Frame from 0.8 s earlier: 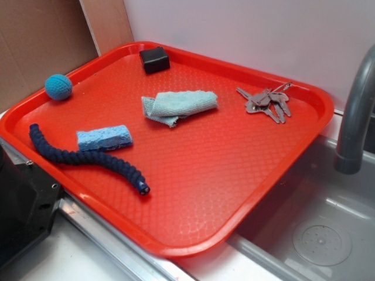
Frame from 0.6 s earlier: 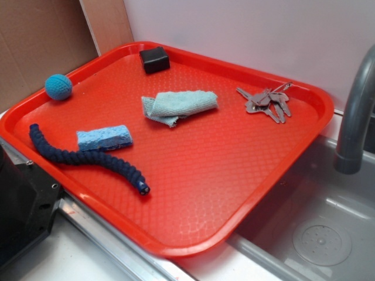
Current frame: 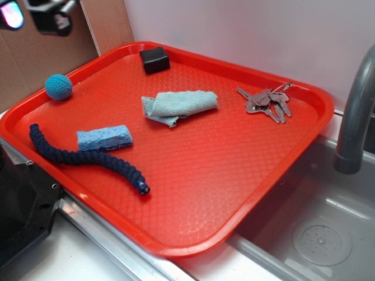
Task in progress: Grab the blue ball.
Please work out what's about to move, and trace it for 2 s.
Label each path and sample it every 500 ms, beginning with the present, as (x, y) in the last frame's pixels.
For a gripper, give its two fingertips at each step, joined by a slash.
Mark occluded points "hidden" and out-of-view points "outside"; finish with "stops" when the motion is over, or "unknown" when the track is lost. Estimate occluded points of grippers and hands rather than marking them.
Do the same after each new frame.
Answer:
blue crocheted ball: (59, 87) (59, 87) (59, 87) (61, 88) (65, 43)
robot's right gripper: (13, 30)/(54, 37) (21, 58)/(64, 49) (34, 83)/(73, 74) (52, 91)/(87, 85) (56, 57)/(82, 57)

